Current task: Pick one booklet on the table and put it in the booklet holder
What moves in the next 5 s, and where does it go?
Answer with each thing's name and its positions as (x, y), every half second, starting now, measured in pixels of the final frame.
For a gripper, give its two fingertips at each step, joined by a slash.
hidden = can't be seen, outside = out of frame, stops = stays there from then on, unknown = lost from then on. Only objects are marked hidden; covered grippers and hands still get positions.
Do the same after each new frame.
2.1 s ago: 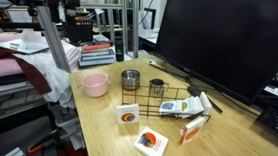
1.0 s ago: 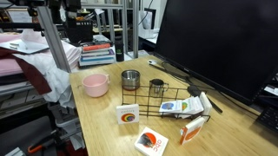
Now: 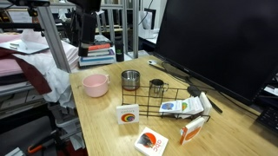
gripper: (82, 56)/(76, 45) (91, 64)/(86, 52) (105, 83)/(101, 67) (106, 83)/(103, 67) (123, 98)/(119, 82) (127, 111)/(123, 95) (127, 110)/(123, 94) (129, 116)/(126, 100) (129, 120)/(126, 104) (127, 119)/(125, 108) (125, 116)/(125, 114)

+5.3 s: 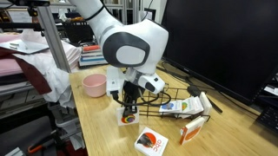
white colors booklet with rainbow circle: (128, 115) (131, 107) (135, 99) (144, 90) (159, 88) (165, 87) (158, 83) (152, 87) (151, 89) (151, 90) (151, 92)
gripper: (125, 116)/(125, 114) (127, 115)/(126, 112) (130, 102)/(130, 100) (142, 87)/(140, 85) (160, 87)/(156, 86) (167, 85)/(163, 84) (160, 82)/(156, 82) (153, 86)/(150, 86) (153, 87)/(149, 87) (151, 88)/(147, 88) (155, 90)/(152, 89)

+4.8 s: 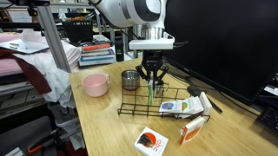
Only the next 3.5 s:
white colors booklet with rainbow circle: (151, 91) (152, 93) (153, 95) (153, 97) (153, 101) stops
gripper: (153, 89)/(150, 89) (156, 92)/(153, 91) (156, 95)/(153, 95) (154, 98)/(151, 97) (154, 100)/(151, 100) (154, 102)/(151, 102) (158, 103)/(148, 101) (165, 96)/(146, 94)

